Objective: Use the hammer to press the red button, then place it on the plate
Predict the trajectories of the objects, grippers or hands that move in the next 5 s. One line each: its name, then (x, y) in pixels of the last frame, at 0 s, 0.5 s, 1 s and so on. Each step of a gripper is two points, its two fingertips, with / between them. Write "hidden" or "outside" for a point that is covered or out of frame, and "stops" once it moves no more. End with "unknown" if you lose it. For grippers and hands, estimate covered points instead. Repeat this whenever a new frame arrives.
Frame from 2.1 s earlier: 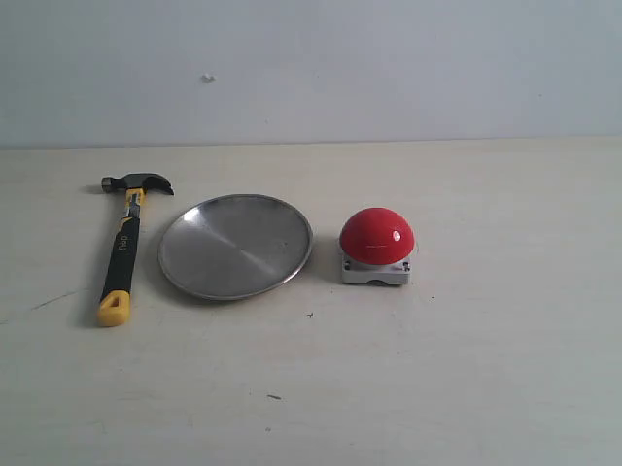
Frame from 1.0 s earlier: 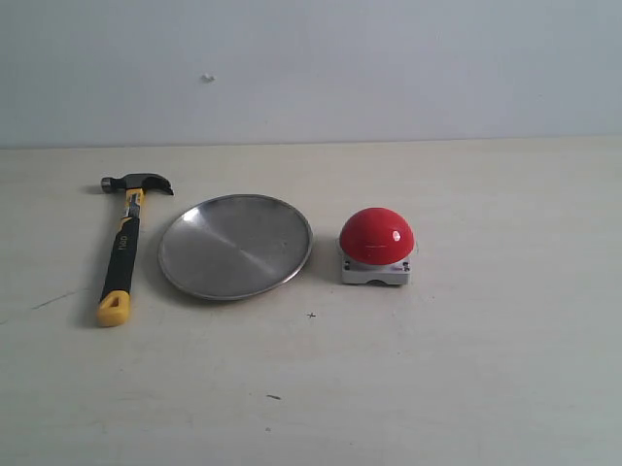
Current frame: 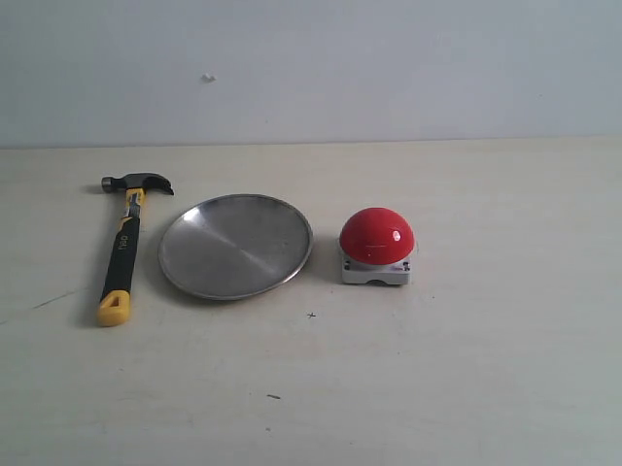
robot's left gripper: outside outside (77, 188)/(114, 184) (109, 193)/(144, 188) (110, 196)/(145, 192) (115, 191)/(150, 188) (114, 201)/(149, 198) (115, 210)/(150, 207) (113, 207)/(148, 205) (114, 203)/(148, 201) (121, 203)/(143, 201)

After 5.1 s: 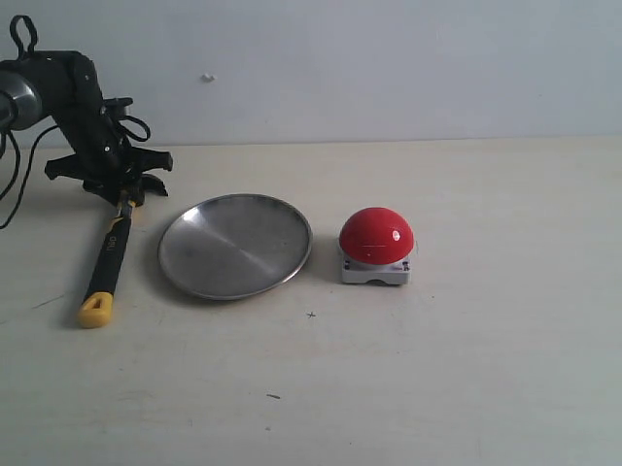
black and yellow claw hammer: (114, 246) (100, 251) (108, 248) (108, 249) (108, 249) (108, 249) (108, 249) (116, 248) (127, 241) (131, 223) (130, 235)
robot's left gripper: (121, 203)/(143, 201) (114, 207)/(137, 206) (124, 203)/(145, 202) (125, 206)/(146, 204) (125, 206)/(146, 204) (124, 207)/(150, 206) (124, 208)/(152, 206) (127, 208)/(149, 207) (146, 187)/(167, 183) (143, 164)/(162, 159) (111, 173)/(129, 166)

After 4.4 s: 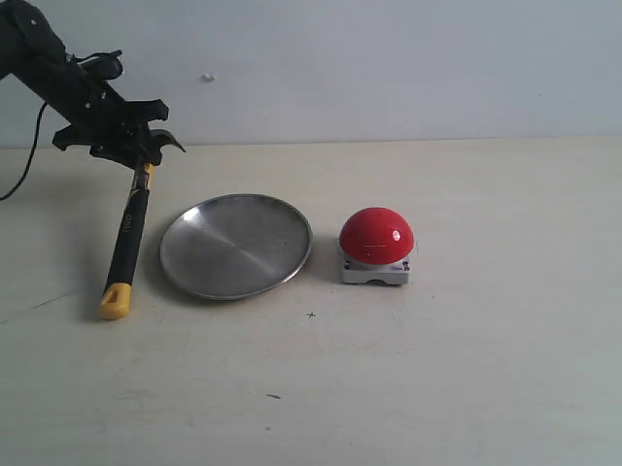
black and yellow claw hammer: (131, 220) (130, 232) (129, 244) (199, 250) (252, 241) (264, 232) stops
robot's left gripper: (143, 165)/(163, 159) (109, 173)/(128, 166) (133, 176)/(148, 166) (216, 174)/(223, 157) (256, 158)/(261, 140) (255, 153)/(260, 134) stops
robot's right gripper: outside outside outside outside outside outside (561, 154)/(579, 155) (371, 228)/(406, 231) (270, 260)/(324, 250) (241, 264)/(299, 251) (220, 292)/(278, 281)

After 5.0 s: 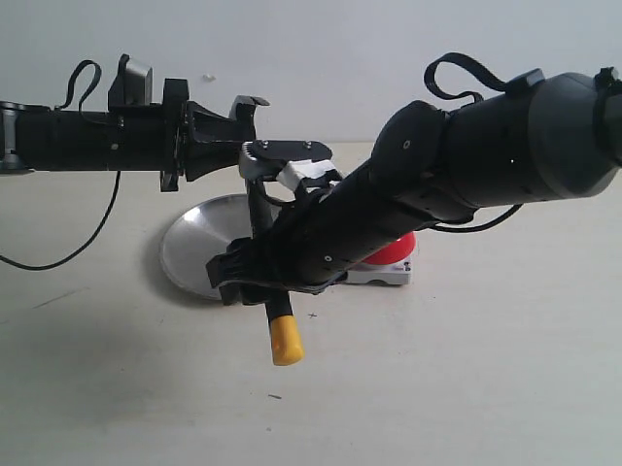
black and yellow claw hammer: (264, 230) (264, 231) (264, 231) (266, 229) (269, 227) (271, 221) (272, 211) (312, 193) (407, 172) (499, 196) (490, 207)
robot's left gripper: (254, 151)/(260, 133) (255, 151)/(260, 133) (255, 151)/(260, 133) (255, 150)/(260, 132) (254, 152)/(261, 127) (252, 167)/(263, 136) (231, 176)/(242, 148) (180, 170)/(191, 151) (129, 179)/(130, 179) outside outside
robot's right gripper: (220, 292)/(278, 281) (220, 278)/(277, 271) (225, 283)/(281, 275) (243, 280)/(266, 277) (244, 278)/(266, 275) (246, 268)/(268, 264) (250, 248)/(272, 246) (286, 229)/(307, 229) (395, 218)/(420, 214) (485, 261)/(513, 253) (462, 263)/(489, 256)

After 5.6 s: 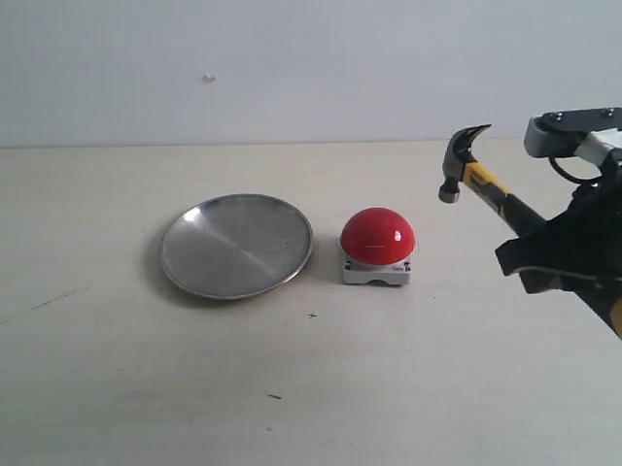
black and yellow claw hammer: (539, 235) (493, 206) (478, 212) (468, 226) (471, 236) (473, 236) (472, 229) (464, 195) (444, 265) (376, 233) (308, 201)
robot's right gripper: (521, 277)/(547, 274) (469, 252)/(493, 251) (455, 257)/(480, 253) (444, 267)/(468, 262) (447, 272)/(472, 265) (448, 270)/(472, 264) (445, 268)/(469, 262) (440, 235)/(465, 229) (436, 291)/(458, 285) (385, 198)/(409, 201) (275, 185)/(296, 192)

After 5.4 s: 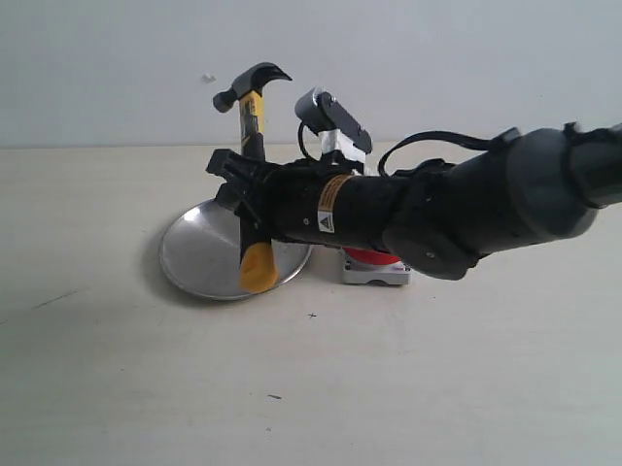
black and yellow claw hammer: (254, 175) (236, 202) (247, 223) (246, 237) (245, 239) (245, 240) (242, 239) (233, 237) (232, 238) stops
robot's right gripper: (218, 189)/(236, 201) (202, 208)/(216, 221) (214, 231)/(227, 244) (214, 245)/(227, 258) (210, 251)/(225, 262) (213, 254)/(229, 265) (212, 254)/(228, 264) (202, 251)/(218, 261) (198, 248)/(219, 261) (204, 243)/(234, 261) (251, 208)/(281, 218)

